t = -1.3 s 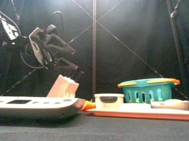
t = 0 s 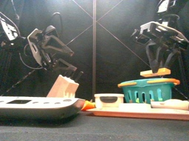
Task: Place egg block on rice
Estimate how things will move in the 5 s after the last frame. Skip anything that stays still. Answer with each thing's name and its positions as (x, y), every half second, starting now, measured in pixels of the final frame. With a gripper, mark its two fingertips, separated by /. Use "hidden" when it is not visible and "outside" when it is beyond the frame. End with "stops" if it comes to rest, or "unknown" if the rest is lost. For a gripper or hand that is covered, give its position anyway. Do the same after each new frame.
yellow egg block: (156, 72) (143, 75) (134, 81) (132, 91) (133, 97) (135, 100) (136, 100) (136, 101) (136, 101) stops
robot's left gripper: (69, 62)/(65, 49) (66, 63)/(61, 50) (62, 60)/(56, 46) stops
robot's right gripper: (153, 66)/(163, 69) (142, 67)/(150, 71) (134, 74)/(142, 77) (131, 84)/(138, 87) (135, 89)/(142, 92) (136, 92)/(142, 94) (137, 92)/(143, 94) (135, 91)/(144, 94) (132, 88)/(141, 91) (130, 85)/(136, 87) (133, 88)/(135, 89)

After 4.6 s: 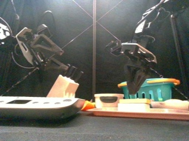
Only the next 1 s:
robot's right gripper: (131, 85)/(136, 87) (134, 91)/(136, 91) (133, 92)/(135, 92)

